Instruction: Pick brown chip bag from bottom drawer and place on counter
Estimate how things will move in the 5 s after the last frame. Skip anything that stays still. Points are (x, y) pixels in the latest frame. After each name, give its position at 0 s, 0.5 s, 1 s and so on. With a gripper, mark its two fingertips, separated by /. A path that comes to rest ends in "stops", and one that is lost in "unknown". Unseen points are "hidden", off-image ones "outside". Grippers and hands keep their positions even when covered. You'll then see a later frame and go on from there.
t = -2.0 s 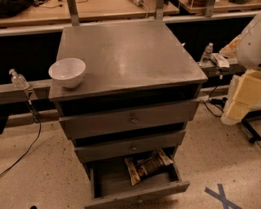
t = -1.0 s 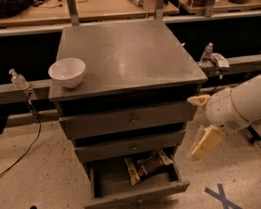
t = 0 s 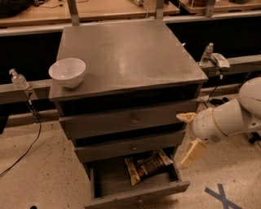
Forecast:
robot gripper: (177, 116)/(179, 167) (175, 123)/(177, 170) (174, 130)/(175, 173) (172, 137)/(171, 177) (165, 146)/(163, 182) (161, 150)/(157, 184) (160, 151)/(155, 185) (165, 151)/(157, 184) (167, 152)/(158, 180) (167, 153)/(159, 175) (170, 152)/(161, 172)

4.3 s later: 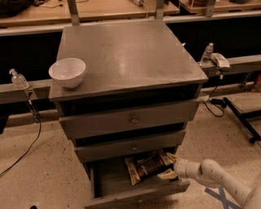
robot gripper: (166, 153)/(158, 176) (169, 152)/(160, 173) (172, 151)/(163, 171) (171, 151)/(162, 171) (170, 148)/(160, 173) (167, 151)/(160, 172) (164, 155)/(159, 171) (161, 158)/(158, 168) (158, 158)/(157, 162) (156, 155)/(155, 158) (155, 155)/(155, 158)

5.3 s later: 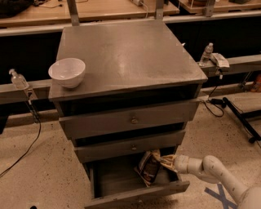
brown chip bag: (150, 167) (151, 167) (156, 169) (165, 175) (173, 177) (178, 180) (182, 182) (185, 176) (189, 170) (195, 163) (200, 156)
robot gripper: (155, 156)/(155, 158) (158, 159)/(157, 161) (161, 165)/(160, 167) (174, 175)/(172, 176) (183, 179)/(181, 180) (187, 179)/(185, 181) (188, 175)/(186, 177) (189, 170)/(188, 172) (193, 162)/(191, 165) (198, 153)/(197, 156) (203, 144)/(202, 147)

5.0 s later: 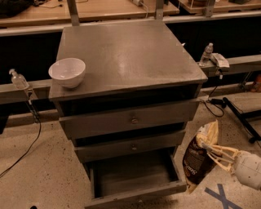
brown chip bag: (200, 156) (212, 143) (217, 130) (218, 119) (215, 106) (208, 92) (202, 73) (195, 56) (186, 39) (176, 32) (168, 32)
robot gripper: (203, 144)/(202, 147) (216, 127)/(214, 130) (221, 110)/(220, 113) (225, 95)/(224, 99) (222, 81)/(220, 85) (214, 67)/(214, 71) (208, 47)/(207, 51) (200, 25)/(200, 29) (191, 4)/(190, 8) (179, 1)/(178, 2) (171, 1)/(171, 3)

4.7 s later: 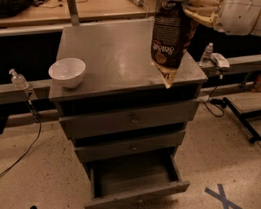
brown chip bag: (172, 29) (166, 33) (159, 36) (155, 38) (158, 41) (159, 43) (159, 45) (161, 47) (163, 51) (165, 54) (166, 57)
robot gripper: (175, 0)/(175, 0) (170, 2)/(169, 4) (164, 4)/(163, 8) (163, 6)/(162, 10) (170, 8)/(168, 12) (174, 5)/(169, 27) (178, 2)/(169, 41) (186, 0)/(171, 53) (195, 5)/(175, 62) (198, 11)/(178, 68) (195, 12)/(176, 69)

